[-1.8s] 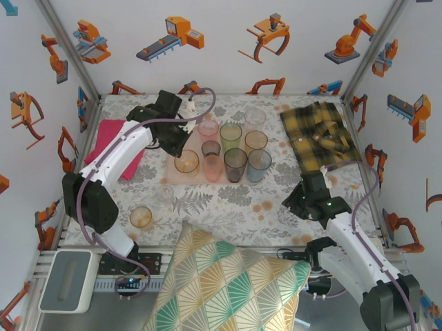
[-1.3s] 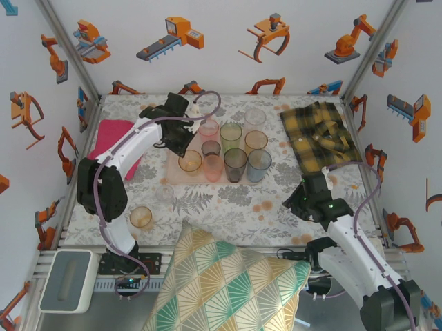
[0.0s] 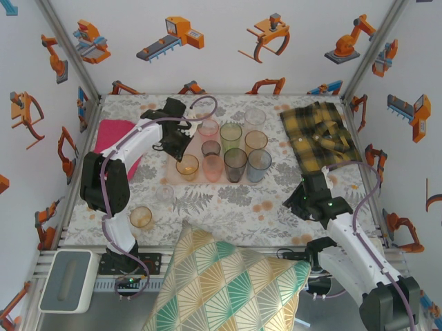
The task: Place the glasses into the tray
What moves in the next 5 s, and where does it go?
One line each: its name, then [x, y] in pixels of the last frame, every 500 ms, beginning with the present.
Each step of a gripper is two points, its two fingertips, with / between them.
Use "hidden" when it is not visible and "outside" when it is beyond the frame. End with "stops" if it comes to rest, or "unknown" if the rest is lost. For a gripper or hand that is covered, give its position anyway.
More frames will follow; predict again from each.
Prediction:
robot's left gripper: [185, 150]/[186, 151] [185, 151]/[187, 152] [184, 152]/[188, 155] [182, 149]/[189, 153] [166, 138]/[176, 145] [126, 168]/[141, 175] [133, 193]/[145, 201] [132, 195]/[144, 204] [136, 193]/[146, 200] [138, 198]/[146, 205] [140, 196]/[146, 201]

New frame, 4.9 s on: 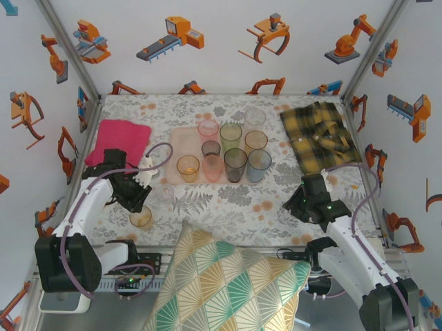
small amber glass: [142, 218] [142, 215] [143, 214] [144, 214] [144, 213] [142, 199] [144, 165] [159, 141] [175, 137] [184, 139] [186, 144]
robot's left gripper: [140, 196]/[146, 202] [141, 197]/[144, 199] [140, 193]/[142, 195] [140, 197]/[145, 201] [142, 199]/[144, 200] [138, 184]/[139, 185] [136, 147]/[137, 148] [154, 123]/[155, 123] [172, 122]/[173, 122] [181, 125]/[182, 125] [185, 133]/[186, 133]

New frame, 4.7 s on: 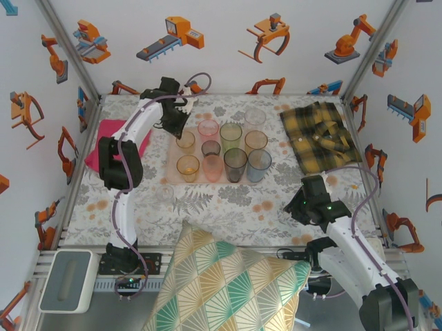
robot's left gripper: [184, 128]/[185, 129] [186, 133]/[187, 133] [185, 134]/[186, 135] [184, 135]/[187, 137] [180, 133]/[190, 139] [159, 110]/[176, 119] [149, 167]/[162, 174] [154, 172]/[164, 178] [158, 176]/[166, 182] [161, 177]/[168, 182] [164, 179]/[167, 181]
robot's right gripper: [292, 201]/[300, 208] [292, 201]/[300, 208] [293, 201]/[300, 208] [293, 201]/[300, 207] [293, 202]/[301, 208] [293, 202]/[301, 208] [293, 201]/[300, 207] [292, 199]/[300, 205] [292, 198]/[299, 205] [291, 195]/[299, 201] [291, 193]/[298, 199]

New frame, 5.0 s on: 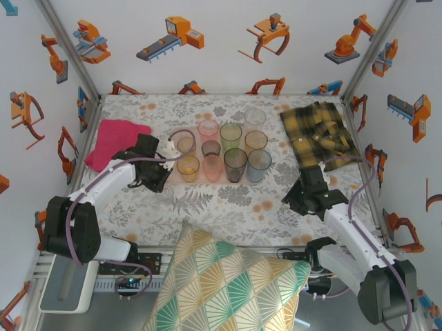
small clear glass: [165, 195] [164, 192] [161, 185] [158, 173] [160, 156] [166, 136] [176, 126] [187, 126] [189, 127] [189, 129] [188, 131]
robot's left gripper: [164, 179]/[167, 181] [164, 179]/[165, 180] [160, 170]/[162, 171] [155, 157]/[157, 157] [157, 140]/[158, 141] [162, 118]/[164, 119] [172, 108]/[173, 108] [185, 111]/[186, 112] [188, 113]/[189, 114] [187, 115]/[188, 116] [186, 118]/[187, 119]

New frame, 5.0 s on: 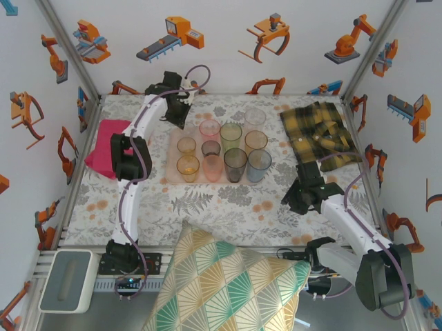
robot's left gripper: [186, 118]/[187, 119] [184, 118]/[186, 119] [183, 116]/[188, 119] [177, 112]/[190, 118] [149, 90]/[171, 97] [131, 138]/[155, 139] [125, 157]/[149, 157] [123, 154]/[146, 152] stops
robot's right gripper: [290, 194]/[297, 200] [290, 195]/[297, 200] [290, 194]/[297, 200] [291, 192]/[299, 198] [296, 178]/[317, 191] [310, 168]/[335, 178] [311, 171]/[337, 178] [314, 171]/[338, 180] [305, 157]/[329, 162] [303, 153]/[326, 157] [303, 154]/[327, 159]

